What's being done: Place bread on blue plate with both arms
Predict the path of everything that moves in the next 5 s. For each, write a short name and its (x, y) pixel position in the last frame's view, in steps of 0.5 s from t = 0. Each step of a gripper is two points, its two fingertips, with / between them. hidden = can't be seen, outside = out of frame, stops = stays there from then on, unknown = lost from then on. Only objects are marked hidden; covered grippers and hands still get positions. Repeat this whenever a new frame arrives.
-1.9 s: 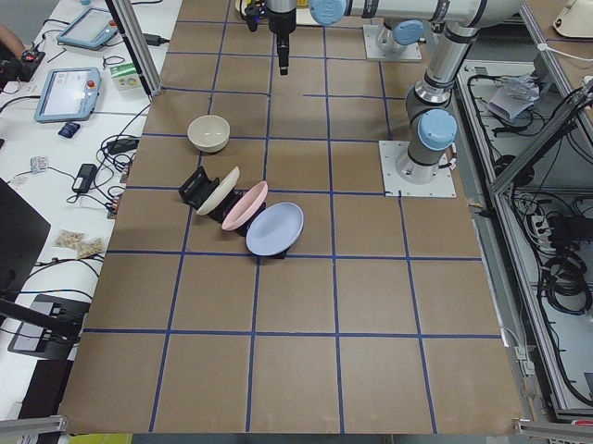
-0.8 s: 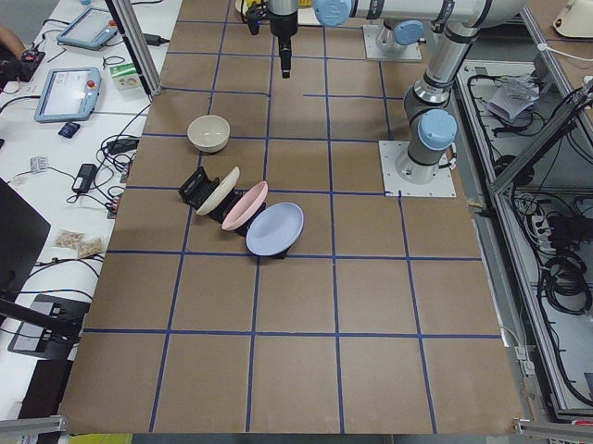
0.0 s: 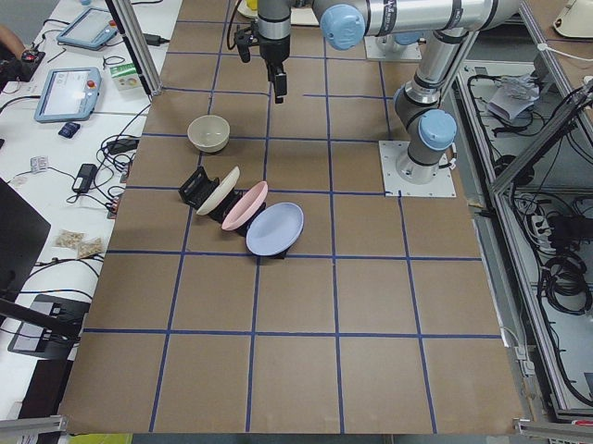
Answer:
blue plate: (274, 229) (274, 229) (274, 229) (274, 229) (274, 229) (274, 229) (274, 229) (277, 230) (279, 231) (279, 229) (286, 223)
left gripper: (279, 103)/(283, 95) (291, 163)/(298, 156) (296, 214)/(303, 208) (284, 247)/(289, 241) (280, 265)/(284, 261) (279, 272)/(285, 269) (280, 274)/(285, 272) (281, 272)/(286, 270) (281, 269)/(285, 268) (277, 267)/(282, 265) (281, 257)/(286, 256)

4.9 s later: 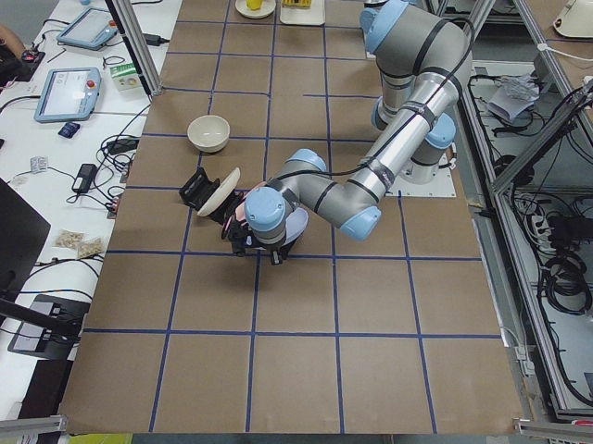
blue plate: (279, 228) (303, 209) (280, 157) (269, 128) (263, 106) (258, 84) (264, 87) (270, 89) stops
yellow ridged bread: (296, 2) hidden hidden hidden hidden hidden hidden (283, 3) hidden hidden hidden
left gripper: (274, 265)/(279, 263) (298, 240)/(303, 239) (275, 178)/(280, 176) (265, 147)/(270, 146) (261, 126)/(265, 125) (257, 105)/(260, 105) (262, 107)/(266, 106) (268, 109)/(272, 107) (261, 110)/(264, 107) (243, 111)/(245, 106) (246, 105)/(246, 99)
right gripper: outside outside outside outside outside outside outside (282, 6)/(282, 1) (278, 11)/(278, 6) (272, 22)/(272, 17) (269, 39)/(269, 33)

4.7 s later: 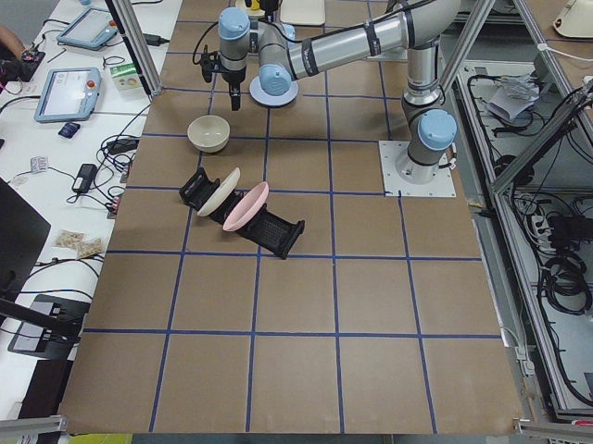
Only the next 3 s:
left gripper: (235, 111)/(236, 105) (254, 100)/(254, 95) (272, 89)/(272, 84) (282, 83)/(282, 78) (286, 81)/(286, 76) stops
right gripper: (270, 27)/(270, 21) (269, 48)/(269, 42) (268, 70)/(269, 64) outside outside outside outside

